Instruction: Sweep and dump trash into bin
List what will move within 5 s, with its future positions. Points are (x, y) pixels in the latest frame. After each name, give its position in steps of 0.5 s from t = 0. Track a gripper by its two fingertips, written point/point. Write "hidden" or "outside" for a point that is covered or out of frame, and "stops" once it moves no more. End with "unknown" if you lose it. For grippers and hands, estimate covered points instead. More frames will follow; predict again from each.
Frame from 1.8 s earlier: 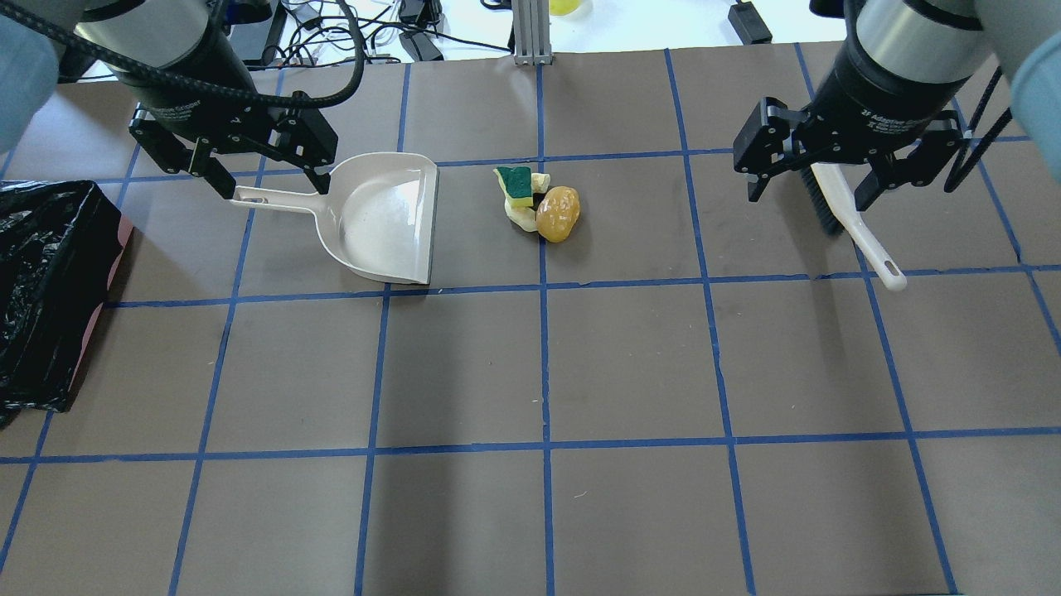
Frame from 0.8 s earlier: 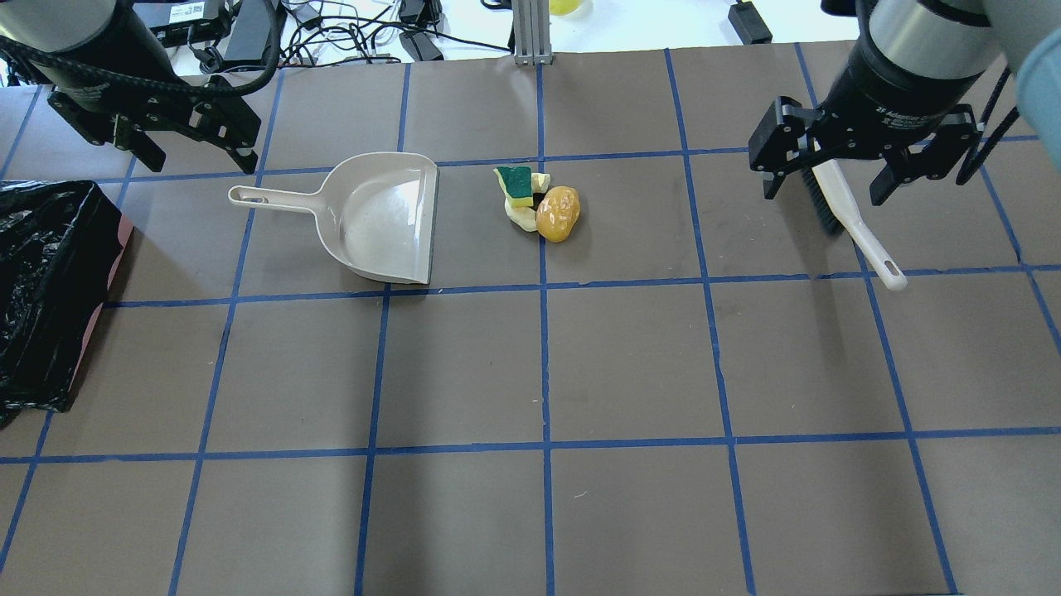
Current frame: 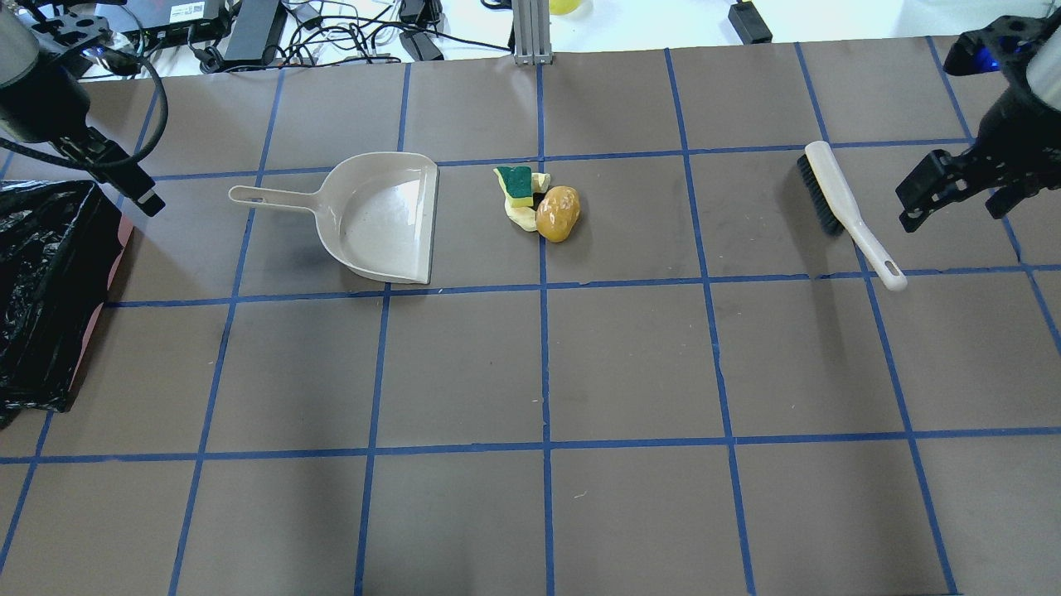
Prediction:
white hand brush with black bristles: (846, 209) (846, 209) (846, 209) (846, 209) (846, 209) (846, 209) (846, 209) (846, 209) (848, 209) (842, 197) (790, 185)
robot's left gripper: (112, 181)/(158, 211) (161, 159)/(183, 201) (214, 147)/(218, 192) (259, 154)/(255, 198) (268, 176)/(264, 218) (273, 193)/(268, 235) (275, 192)/(271, 229) (276, 195)/(272, 229) (277, 196)/(273, 223) stops
robot's right gripper: (907, 224)/(988, 212) (908, 242)/(976, 226) (889, 251)/(951, 237) (871, 260)/(929, 249) (857, 266)/(916, 257) (858, 272)/(913, 263) (859, 272)/(905, 265) (858, 271)/(900, 265) (868, 268)/(889, 265) (865, 259)/(881, 257) (811, 239)/(829, 238)

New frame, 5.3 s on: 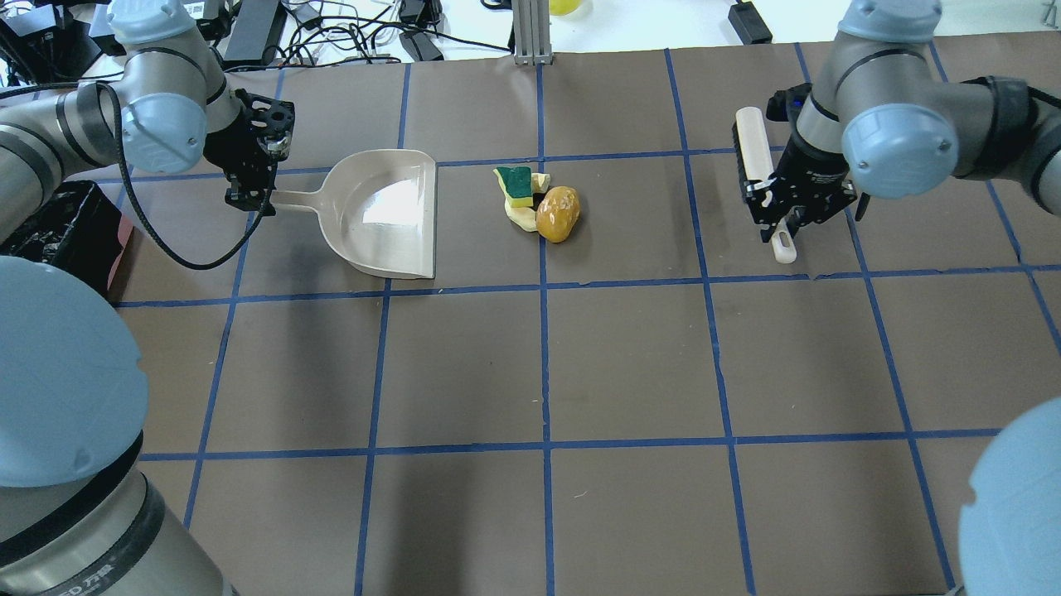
white hand brush with black bristles: (761, 179) (691, 194) (630, 217) (600, 213) (574, 205) (531, 199) (471, 202) (427, 210) (377, 212) (394, 226) (416, 239)
green and yellow sponge: (514, 184) (514, 184) (514, 184) (514, 184) (515, 182) (495, 175) (445, 177) hidden hidden hidden hidden
yellow-brown potato: (559, 214) (559, 214) (559, 214) (557, 214) (545, 215) (506, 219) (448, 217) hidden hidden hidden (363, 223)
pale yellow curved food scrap: (526, 204) (526, 204) (526, 204) (526, 204) (520, 204) (491, 200) (443, 194) (408, 194) hidden hidden hidden
robot's right gripper: (766, 239)/(784, 239) (680, 255)/(698, 257) (623, 278)/(641, 280) (590, 277)/(608, 279) (569, 266)/(586, 267) (524, 258)/(541, 260) (467, 261)/(483, 264) (424, 267)/(440, 270) (373, 267)/(390, 271) (374, 278)/(391, 283) (410, 296)/(427, 301)

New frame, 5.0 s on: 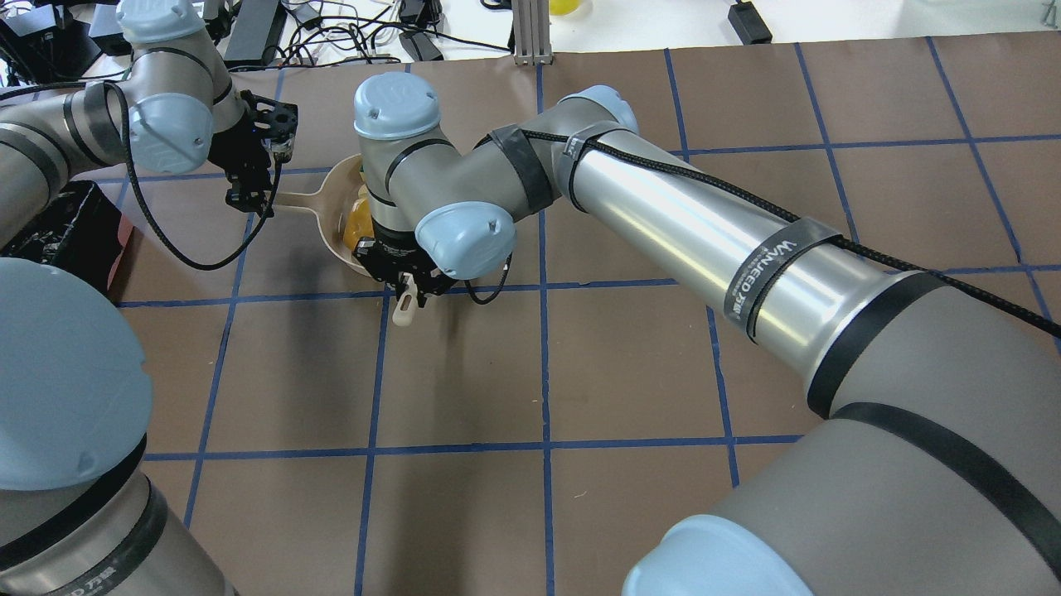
beige dustpan: (360, 214) (358, 208) (353, 201) (304, 181) (185, 167) (47, 192) (9, 211) (3, 215) (2, 220) stops
white hand brush with black bristles: (411, 240) (534, 208) (655, 179) (763, 177) (829, 184) (859, 195) (855, 197) (853, 202) (857, 208) (860, 213) (850, 215)
green and yellow sponge: hidden hidden (375, 156) (324, 135) (206, 117) (64, 139) hidden hidden hidden hidden hidden
yellow-brown potato: (363, 223) (363, 218) (359, 212) (298, 194) (177, 181) (29, 210) hidden hidden hidden hidden hidden
pale yellow curved food scrap: hidden hidden (386, 173) (337, 153) (224, 139) (85, 162) hidden hidden hidden (7, 333) (26, 303)
robot's left gripper: (272, 201)/(269, 217) (271, 199)/(268, 215) (263, 194)/(262, 210) (204, 184)/(203, 201) (74, 166)/(70, 184) outside outside outside outside outside outside
robot's right gripper: (407, 297)/(424, 301) (516, 255)/(535, 258) (653, 243)/(674, 244) (772, 240)/(793, 240) (849, 246)/(869, 245) (877, 258)/(896, 257) (871, 257)/(889, 256) (866, 264)/(884, 264) (880, 270)/(898, 270) (875, 272)/(893, 272) (867, 274)/(885, 274)

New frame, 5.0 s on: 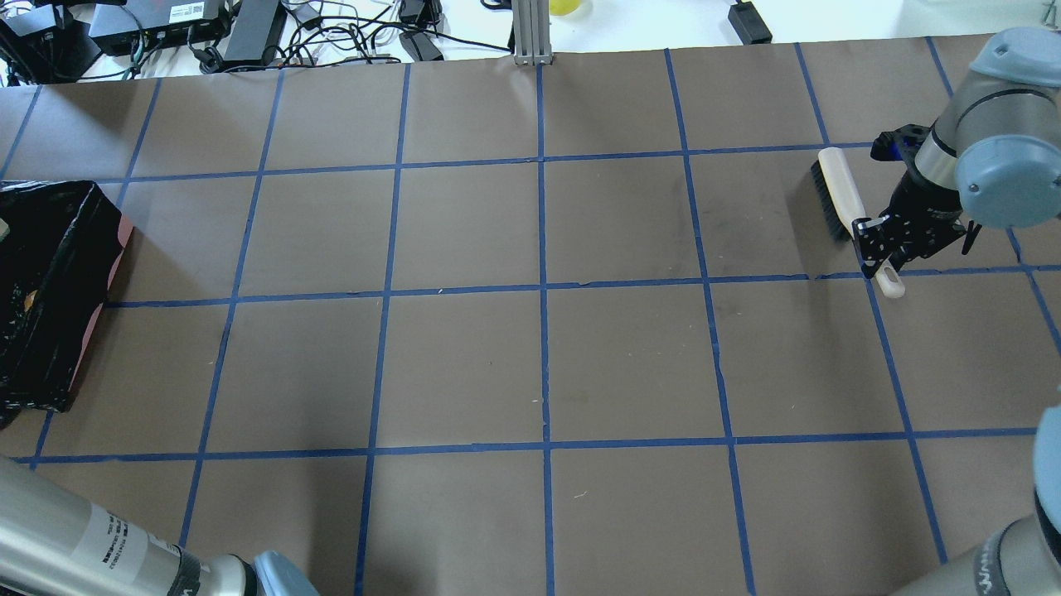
beige dustpan: (2, 228) (2, 224) (3, 233) (2, 231) (2, 221) (2, 225) (30, 205) (58, 186) (86, 166) (224, 166) (327, 170)
pale yellow curved food scrap: (27, 303) (25, 307) (25, 307) (25, 306) (27, 301) (43, 257) stops
robot's left gripper: outside outside outside outside outside outside outside outside outside (150, 146)/(146, 164) (234, 168)/(232, 184)
robot's right gripper: (867, 274)/(885, 274) (860, 274)/(878, 274) (857, 273)/(888, 272) (862, 248)/(928, 245) (869, 196)/(947, 191) (788, 181)/(871, 171) (755, 181)/(837, 173) (740, 206)/(823, 200) (756, 220)/(841, 211) (763, 226)/(848, 215) (763, 227)/(849, 216)

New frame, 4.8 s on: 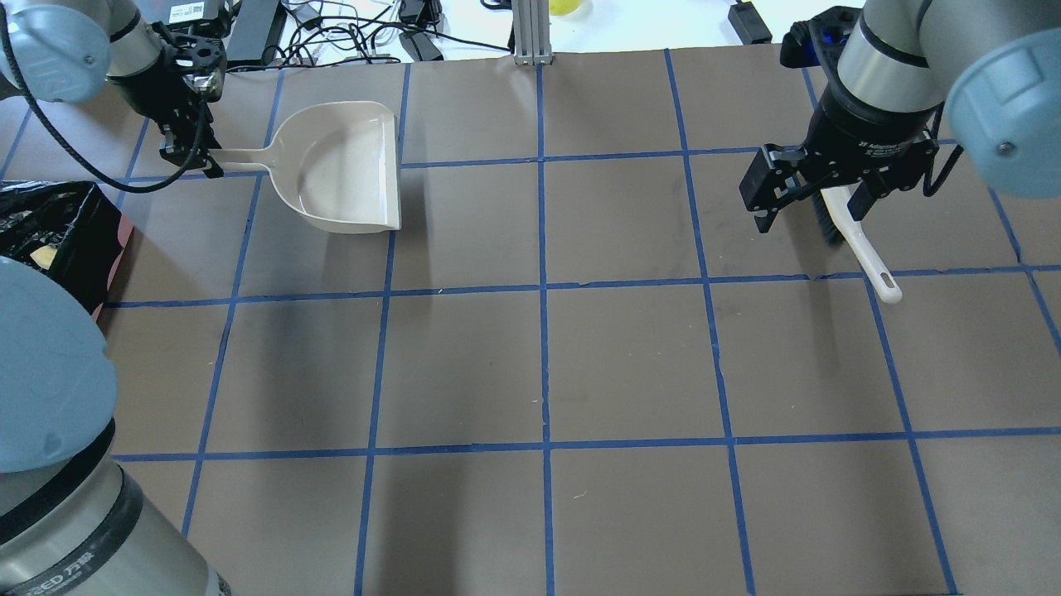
beige dustpan: (320, 166) (343, 179) (359, 189) (362, 193) stops
robot's left gripper: (221, 162)/(219, 178) (258, 172)/(256, 187) (269, 172)/(266, 187) (274, 177)/(270, 192) (275, 175)/(271, 194) (278, 150)/(279, 173) (267, 117)/(282, 141) (220, 129)/(256, 146) (230, 196)/(275, 206) (238, 225)/(299, 231) (210, 224)/(295, 215)

